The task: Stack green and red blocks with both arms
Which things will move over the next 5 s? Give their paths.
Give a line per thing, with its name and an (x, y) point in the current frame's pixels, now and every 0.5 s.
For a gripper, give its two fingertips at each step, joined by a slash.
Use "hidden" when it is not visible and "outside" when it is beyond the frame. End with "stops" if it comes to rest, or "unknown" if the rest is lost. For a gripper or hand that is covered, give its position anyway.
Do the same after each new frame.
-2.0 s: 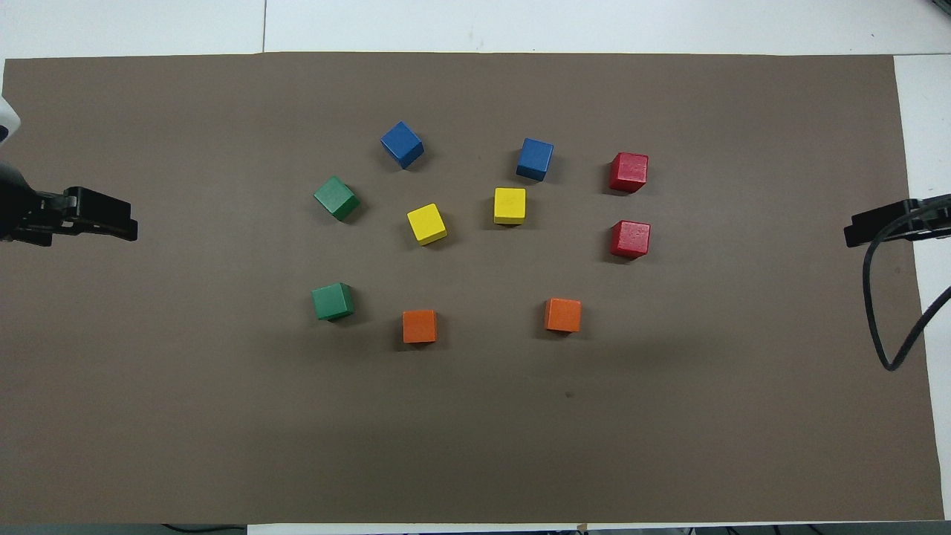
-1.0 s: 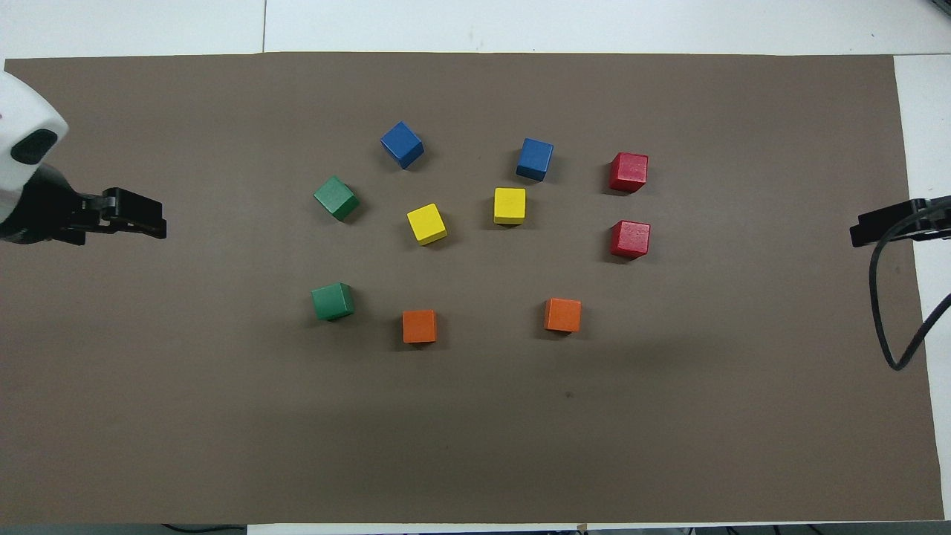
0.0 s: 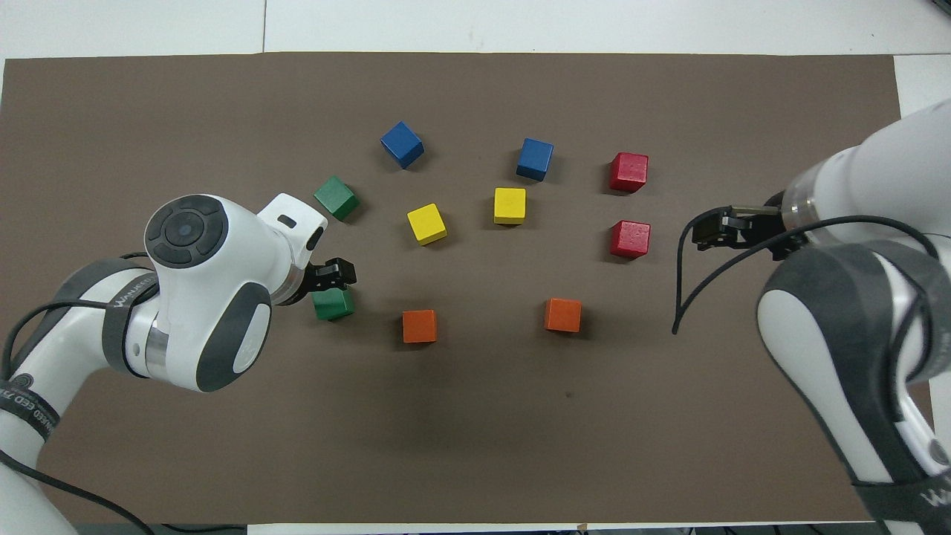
green block: (333, 302) (333, 302) (333, 302) (333, 302) (324, 299) (229, 272) (210, 278) (189, 263) (189, 254) stops
red block: (630, 239) (630, 239) (630, 239) (630, 239) (627, 239) (627, 238) (660, 235) (709, 229) (718, 224) (718, 224) hidden
robot's left gripper: (339, 280)/(283, 294) (342, 279)/(288, 293) (350, 283)/(297, 299) (354, 292)/(306, 308) (340, 291)/(310, 301) (246, 269)/(214, 273) (227, 277)/(195, 280) (203, 262)/(172, 264) (202, 253)/(171, 255) (204, 238)/(151, 243) (271, 170)/(219, 195)
robot's right gripper: (772, 251)/(703, 242) (694, 235)/(637, 220) (669, 236)/(617, 219) (655, 241)/(604, 226) (653, 245)/(603, 231) (641, 243)/(613, 234) (673, 238)/(642, 234) (728, 227)/(697, 226) (728, 224)/(698, 224) (736, 224)/(691, 222) (726, 198)/(667, 191)

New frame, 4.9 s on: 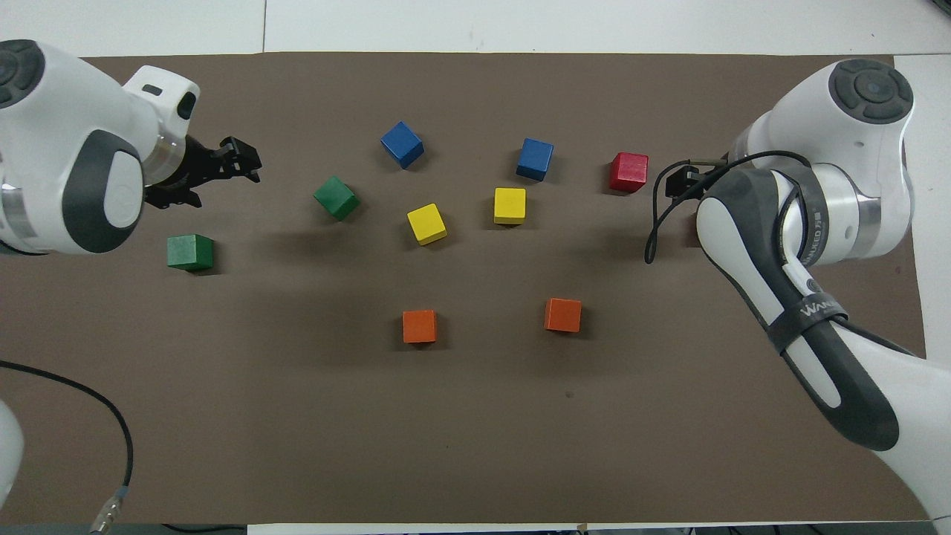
green block: (337, 198) (337, 198) (337, 198) (337, 198) (332, 199) (279, 210) (152, 234) (165, 240) (160, 245) (160, 242) (168, 244)
red block: (629, 172) (629, 172) hidden hidden hidden hidden hidden (714, 186) (727, 213) stops
robot's left gripper: (252, 174)/(198, 197) (334, 160)/(288, 190) (340, 159)/(297, 189) (347, 172)/(307, 203) (344, 182)/(319, 200) (293, 193)/(261, 204) (171, 225)/(136, 225) (186, 230)/(152, 229) (177, 235)/(145, 236) (178, 231)/(146, 234) (184, 233)/(153, 235)
robot's right gripper: (733, 204)/(676, 197) (675, 182)/(619, 173) (668, 164)/(614, 157) (658, 161)/(606, 155) (654, 166)/(603, 162) (643, 169)/(614, 167) (656, 174)/(626, 172) (731, 180)/(697, 182) (738, 210)/(705, 212) stops

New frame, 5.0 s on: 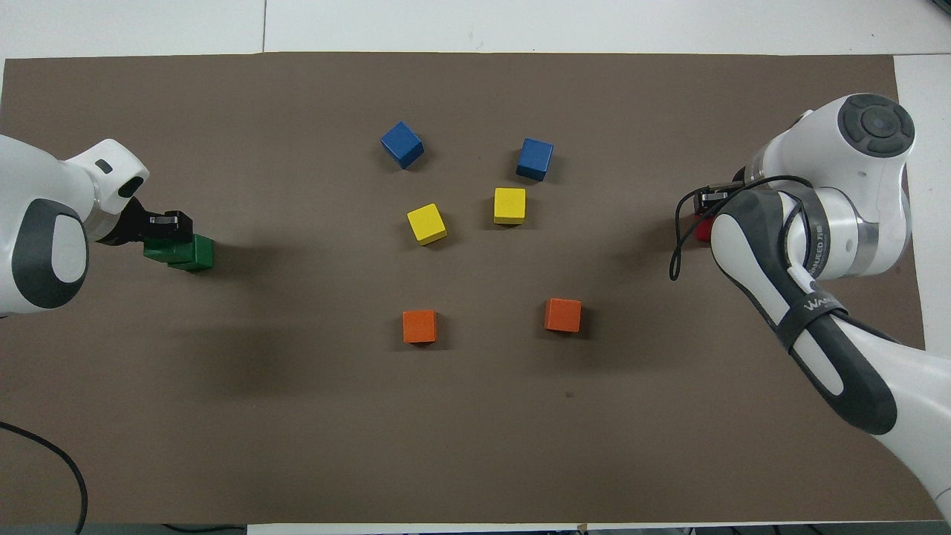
robot's left gripper: (184, 233)/(153, 235) (195, 233)/(140, 237) (159, 233)/(97, 237) (109, 265)/(35, 270) (113, 259)/(36, 260) (127, 233)/(51, 233) (113, 258)/(36, 259) (112, 252)/(36, 254) (111, 252)/(34, 253) (107, 244)/(28, 244) (127, 240)/(46, 243)
robot's right gripper: (735, 209)/(704, 211) (735, 210)/(703, 211) (739, 211)/(697, 213) (749, 211)/(694, 213) (803, 193)/(738, 195) (859, 214)/(783, 216) (887, 255)/(807, 257) (895, 262)/(815, 263) (910, 234)/(828, 234) (918, 230)/(834, 230) (918, 243)/(835, 243)

